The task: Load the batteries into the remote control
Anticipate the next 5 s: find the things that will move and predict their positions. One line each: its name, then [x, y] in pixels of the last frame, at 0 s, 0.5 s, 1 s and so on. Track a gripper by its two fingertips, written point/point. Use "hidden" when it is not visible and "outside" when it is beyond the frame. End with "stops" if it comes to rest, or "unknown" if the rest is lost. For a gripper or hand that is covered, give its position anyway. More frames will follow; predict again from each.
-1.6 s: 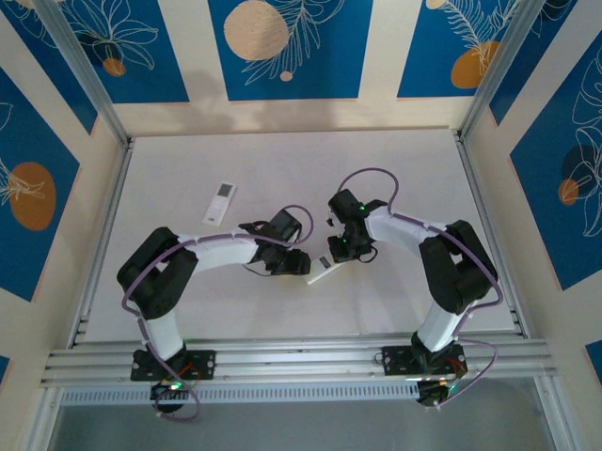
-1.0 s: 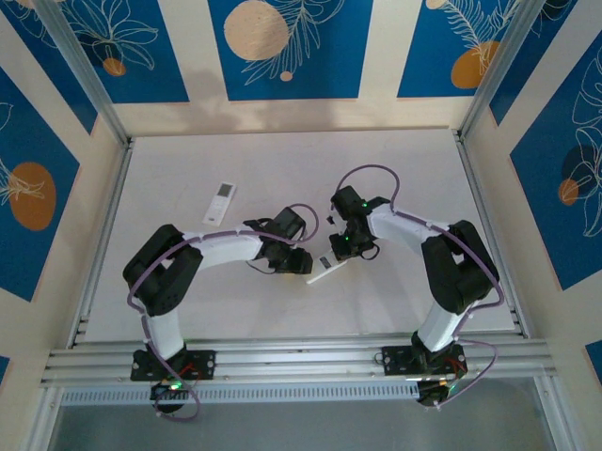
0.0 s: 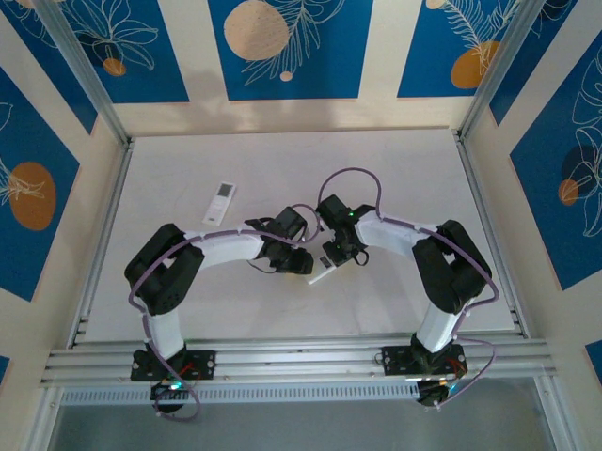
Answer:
black and copper battery: hidden hidden hidden [338, 252] hidden hidden hidden [340, 257] [331, 265] stops
robot's left gripper: [298, 270]/[308, 271] [299, 270]/[309, 271] [299, 270]/[309, 271] [300, 269]/[310, 270] [300, 269]/[310, 270] [300, 269]/[310, 270] [301, 269]/[310, 270] [300, 268]/[309, 269] [283, 252]/[295, 255] [269, 239]/[283, 244] [264, 250]/[274, 257]
robot's right gripper: [341, 255]/[343, 253] [340, 255]/[344, 252] [339, 251]/[347, 246] [337, 243]/[347, 237] [340, 244]/[345, 241] [341, 249]/[345, 248] [342, 250]/[344, 249] [341, 250]/[344, 249] [347, 232]/[354, 230] [343, 232]/[353, 230] [342, 232]/[352, 230]

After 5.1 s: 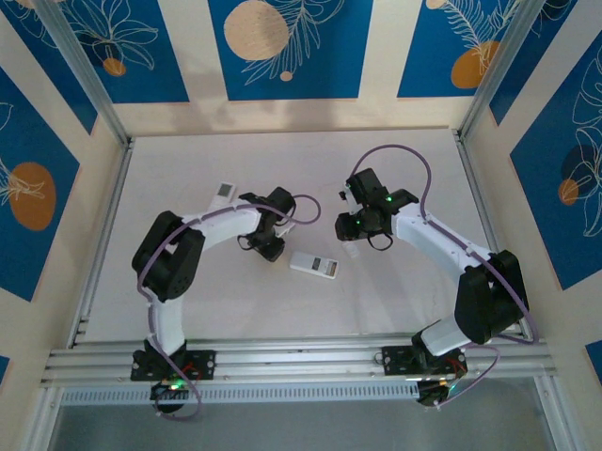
robot's left gripper: [264, 250]/[272, 256] [270, 253]/[271, 253] [327, 250]/[329, 251] [328, 263]/[330, 263] [327, 268]/[332, 270] [315, 256]/[325, 258] [280, 238]/[291, 239] [283, 251]/[293, 252] [284, 256]/[293, 256] [284, 263]/[292, 262] [287, 267]/[295, 267]
robot's right gripper: [342, 232]/[352, 230] [344, 232]/[355, 230] [364, 225]/[375, 226] [364, 226]/[375, 227] [364, 227]/[376, 229] [359, 230]/[371, 233] [331, 264]/[339, 266] [326, 269]/[333, 270] [329, 269]/[334, 269] [331, 267]/[335, 267] [329, 259]/[333, 259]

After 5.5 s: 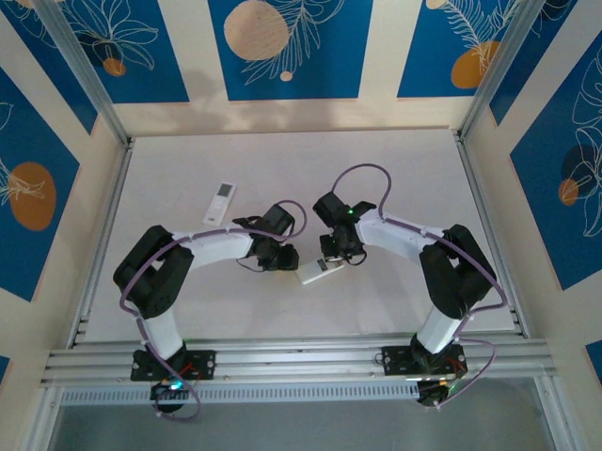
robot's left gripper: [287, 267]/[295, 267] [287, 267]/[295, 267] [286, 268]/[294, 268] [291, 274]/[304, 274] [293, 276]/[305, 276] [294, 275]/[305, 275] [294, 274]/[305, 274] [295, 274]/[306, 274] [295, 274]/[306, 274] [290, 263]/[306, 264] [289, 261]/[306, 262]
robot's right gripper: [334, 256]/[337, 255] [335, 261]/[340, 259] [335, 256]/[342, 254] [330, 248]/[337, 247] [330, 250]/[335, 249] [332, 253]/[335, 252] [333, 254]/[334, 253] [334, 248]/[336, 247] [337, 260]/[340, 260] [345, 238]/[354, 239] [348, 251]/[352, 251]

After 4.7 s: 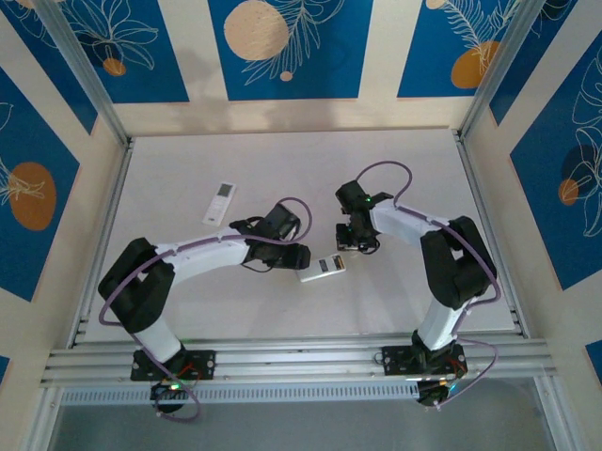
white battery cover: [351, 249] [351, 251] hidden [331, 219] [330, 217] hidden hidden hidden [315, 229] stops
robot's left gripper: [289, 261]/[306, 262] [290, 259]/[307, 260] [308, 233]/[321, 251] [326, 201]/[334, 234] [333, 203]/[337, 225] [328, 205]/[332, 222] [315, 209]/[322, 220] [312, 216]/[324, 238] [253, 195]/[275, 225] [251, 215]/[269, 249] [251, 215]/[269, 249]
robot's right gripper: [344, 247]/[352, 247] [349, 250]/[351, 250] [342, 220]/[342, 220] [329, 217]/[330, 217] [327, 216]/[327, 216] [329, 209]/[335, 212] [367, 214]/[379, 221] [367, 215]/[382, 223] [327, 237]/[330, 213] [321, 234]/[311, 214] [321, 236]/[312, 220]

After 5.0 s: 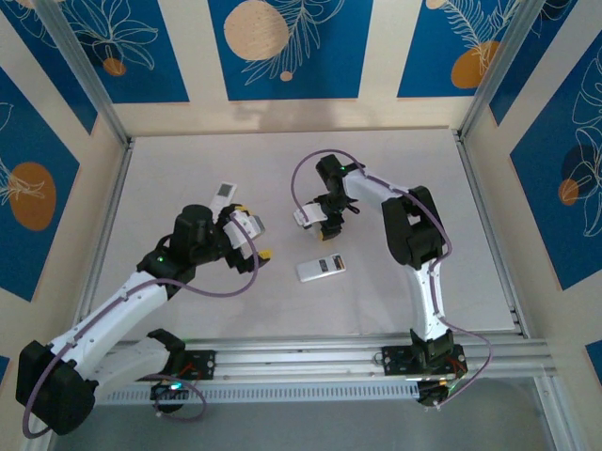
white battery cover: [315, 229] [315, 229] [314, 229] [313, 228] [327, 241] [335, 257] [336, 261] stops
robot's left gripper: [251, 215]/[269, 249] [250, 215]/[269, 248] [249, 214]/[268, 247] [245, 213]/[265, 246] [245, 214]/[267, 245] [246, 217]/[269, 245] [247, 220]/[269, 247] [248, 219]/[271, 246] [248, 220]/[271, 246] [249, 221]/[272, 246] [255, 232]/[279, 243]
robot's right gripper: [321, 236]/[311, 220] [321, 237]/[312, 223] [321, 238]/[312, 222] [319, 235]/[313, 224] [333, 244]/[328, 233] [345, 267]/[341, 254] [343, 264]/[339, 251] [343, 266]/[340, 253] [341, 269]/[338, 254] [340, 268]/[337, 251] [329, 239]/[343, 228]

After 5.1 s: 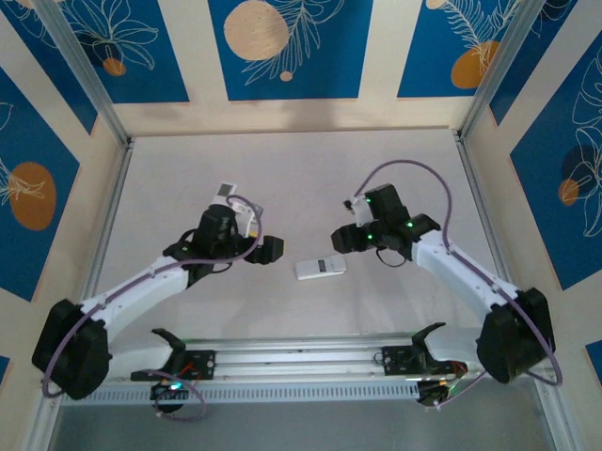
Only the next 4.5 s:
robot's left gripper: [259, 237]/[283, 244] [282, 254]/[297, 254] [289, 264]/[302, 264] [296, 268]/[305, 267] [297, 267]/[304, 266] [297, 267]/[304, 266] [298, 267]/[305, 266] [306, 266]/[313, 266] [284, 252]/[304, 251] [267, 249]/[290, 247]
robot's right gripper: [336, 240]/[352, 235] [343, 255]/[351, 256] [340, 261]/[347, 261] [340, 264]/[345, 264] [339, 268]/[345, 267] [339, 269]/[346, 267] [338, 269]/[345, 268] [315, 266]/[321, 266] [317, 244]/[345, 229] [336, 280]/[341, 250]

